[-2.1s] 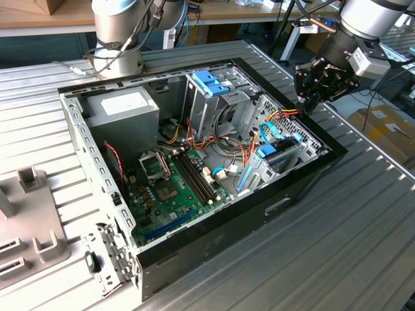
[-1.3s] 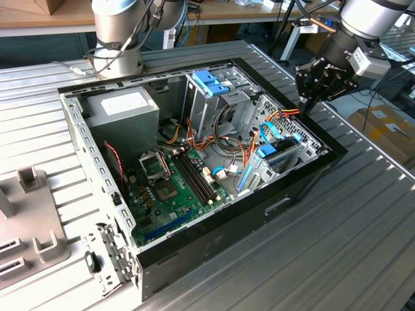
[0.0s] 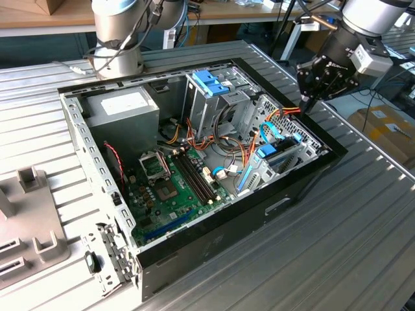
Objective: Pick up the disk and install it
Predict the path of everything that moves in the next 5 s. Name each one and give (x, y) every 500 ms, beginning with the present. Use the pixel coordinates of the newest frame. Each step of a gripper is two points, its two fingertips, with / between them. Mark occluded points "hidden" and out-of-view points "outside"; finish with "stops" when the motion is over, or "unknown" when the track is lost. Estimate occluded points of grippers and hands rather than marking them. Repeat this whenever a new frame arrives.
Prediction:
black SATA power connector with coloured wires: (304, 110) (304, 110) (304, 110) (302, 110) (302, 110) (301, 110) (300, 110) (300, 111) (298, 111) (295, 113) (294, 113)
gripper: (304, 106)/(306, 107) (304, 106)/(307, 106) (304, 106)/(307, 106) (303, 106)/(306, 106) (302, 107)/(304, 107) (301, 107)/(303, 107) (301, 107)/(303, 107) (301, 107)/(303, 107) (299, 108)/(302, 108) (296, 109)/(298, 109) (294, 109)/(297, 110)

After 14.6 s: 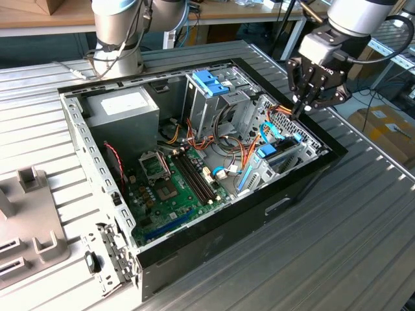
black SATA power connector with coloured wires: (293, 115) (291, 116) (289, 117) (287, 119) (287, 120) (287, 122) (288, 125) (288, 127) (288, 129) stops
gripper: (298, 111)/(300, 113) (295, 112)/(297, 114) (292, 114)/(294, 116) (290, 115)/(293, 117) (290, 116)/(292, 118) (290, 117)/(292, 119) (292, 120)/(294, 122) (291, 123)/(294, 125) stops

